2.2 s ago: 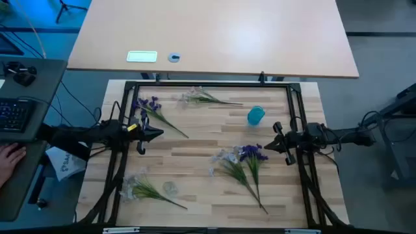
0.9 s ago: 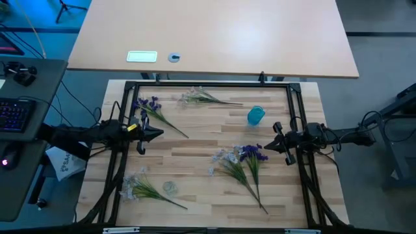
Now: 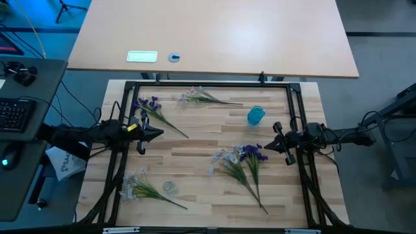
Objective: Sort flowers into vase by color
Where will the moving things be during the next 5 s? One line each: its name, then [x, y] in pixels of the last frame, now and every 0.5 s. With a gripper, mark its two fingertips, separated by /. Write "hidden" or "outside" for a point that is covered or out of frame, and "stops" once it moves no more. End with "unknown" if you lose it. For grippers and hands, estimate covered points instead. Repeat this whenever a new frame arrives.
compact purple flower bunch: [254, 165] [254, 165] [254, 165] [254, 165] [254, 165] [254, 165] [254, 165] [254, 165] [254, 165] [257, 141] [258, 115]
robot's right gripper: [264, 148]/[264, 148] [264, 148]/[264, 148] [280, 130]/[280, 130] [267, 132]/[267, 132] [239, 195]/[239, 195] [262, 185]/[263, 183] [256, 182]/[261, 179] [253, 178]/[259, 176] [257, 174]/[260, 174] [261, 154]/[261, 154] [257, 113]/[257, 113]

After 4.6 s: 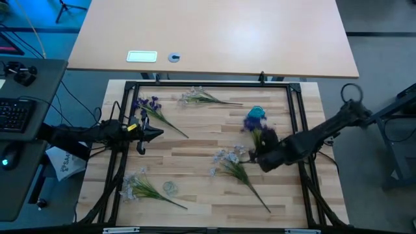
compact purple flower bunch: [257, 135] [258, 110] [260, 91] [264, 84] [266, 86] [263, 91] [260, 96] stops
robot's left gripper: [163, 132]/[163, 132] [163, 132]/[163, 132] [163, 132]/[163, 132] [163, 132]/[163, 132] [163, 132]/[163, 132] [163, 132]/[163, 132] [163, 131]/[163, 131] [148, 109]/[148, 109] [162, 119]/[164, 121] [171, 123]/[170, 128] [169, 120]/[168, 125]
robot's right gripper: [257, 146]/[257, 146] [261, 104]/[261, 104] [263, 93]/[263, 93] [261, 91]/[261, 91] [259, 96]/[262, 93] [266, 105]/[275, 96] [265, 131]/[268, 126] [252, 143]/[252, 143] [248, 136]/[248, 136] [252, 138]/[252, 138] [251, 134]/[251, 134]

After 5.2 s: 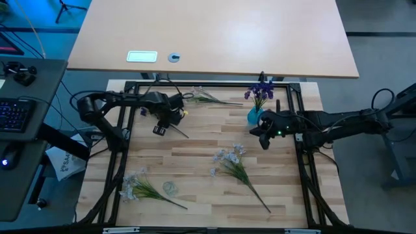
loose purple flower bunch: [156, 114] [157, 114] [160, 118] [181, 131] [187, 135] [188, 138] [187, 138] [183, 134] [204, 122] [241, 105] [259, 97]
robot's left gripper: [169, 122]/[167, 126] [169, 123]/[168, 125] [179, 114]/[179, 115] [196, 111]/[196, 111] [202, 110]/[202, 110] [203, 113]/[203, 113] [204, 112]/[204, 112] [200, 95]/[201, 95] [183, 73]/[184, 74] [193, 89]/[194, 90] [197, 86]/[197, 88]
robot's right gripper: [249, 131]/[249, 131] [248, 128]/[248, 128] [239, 110]/[239, 110] [215, 115]/[215, 106] [207, 106]/[206, 99] [206, 108]/[204, 101] [204, 106]/[204, 104] [205, 107]/[205, 107] [233, 108]/[233, 108] [248, 125]/[248, 125] [252, 115]/[252, 115]

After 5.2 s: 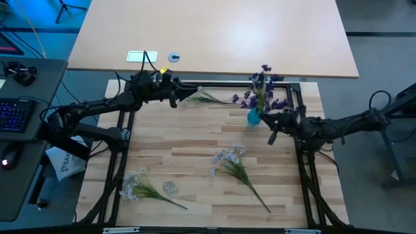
loose purple flower bunch: [261, 97] [272, 97] [264, 95] [254, 92] [251, 92] [249, 95] [248, 97] [247, 98] stops
robot's left gripper: [197, 88]/[197, 90] [198, 85]/[198, 87] [197, 83]/[198, 85] [199, 89]/[200, 92] [199, 88]/[200, 91] [199, 91]/[200, 93] [199, 90]/[200, 93] [190, 82]/[191, 85] [189, 92]/[190, 95] [190, 103]/[190, 105] [189, 109]/[190, 111]
robot's right gripper: [260, 114]/[260, 114] [262, 117]/[262, 117] [255, 113]/[255, 113] [254, 105]/[254, 105] [254, 105]/[254, 105] [255, 105]/[257, 103] [257, 105]/[262, 97] [265, 106]/[269, 95] [260, 124]/[261, 115] [255, 122]/[259, 111] [246, 113]/[250, 103]

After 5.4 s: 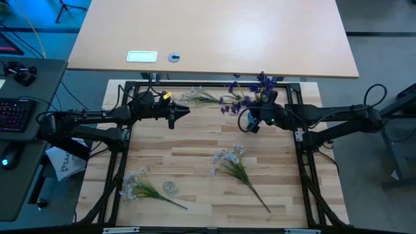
loose purple flower bunch: [244, 100] [249, 98] [253, 95] [256, 94] [257, 96] stops
robot's left gripper: [189, 109]/[190, 111] [189, 109]/[190, 112] [189, 109]/[190, 111] [189, 108]/[190, 111] [189, 108]/[190, 111] [189, 108]/[190, 111] [190, 112]/[191, 115] [190, 134]/[190, 137] [181, 140]/[181, 143] [172, 141]/[171, 144] [172, 139]/[171, 142]
robot's right gripper: [246, 105]/[247, 104] [257, 96]/[257, 96] [261, 98]/[261, 98] [257, 104]/[258, 103] [258, 108]/[263, 103] [266, 125]/[271, 117] [266, 140]/[269, 136] [257, 166]/[259, 158] [248, 191]/[253, 184] [245, 186]/[251, 180] [249, 184]/[254, 177]

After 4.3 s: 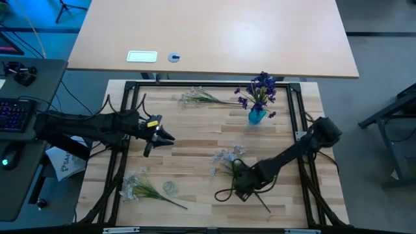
bluish-white flower bunch: [237, 171] [240, 168] [240, 168] [237, 170] [215, 173] [186, 162] [157, 150] [144, 162] [143, 173] [157, 162] [169, 154]
clear glass vase: [170, 189] [170, 189] [170, 189] [170, 189] [170, 189] [170, 189] [170, 189] [171, 189] [176, 183] stops
robot's left gripper: [174, 140]/[173, 143] [172, 141]/[171, 144] [173, 138]/[172, 141] [174, 135]/[174, 138] [170, 132]/[170, 135] [159, 109]/[159, 112] [158, 104]/[158, 108] [158, 105]/[158, 109] [158, 105]/[158, 109] [158, 106]/[158, 109] [154, 103]/[154, 106]
robot's right gripper: [245, 189]/[251, 183] [247, 186]/[252, 180] [251, 187]/[256, 180] [253, 183]/[256, 179] [224, 182]/[224, 181] [179, 162]/[179, 162] [158, 172]/[158, 172] [159, 173]/[159, 173] [163, 175]/[163, 175] [168, 173]/[168, 169] [185, 172]/[184, 157]

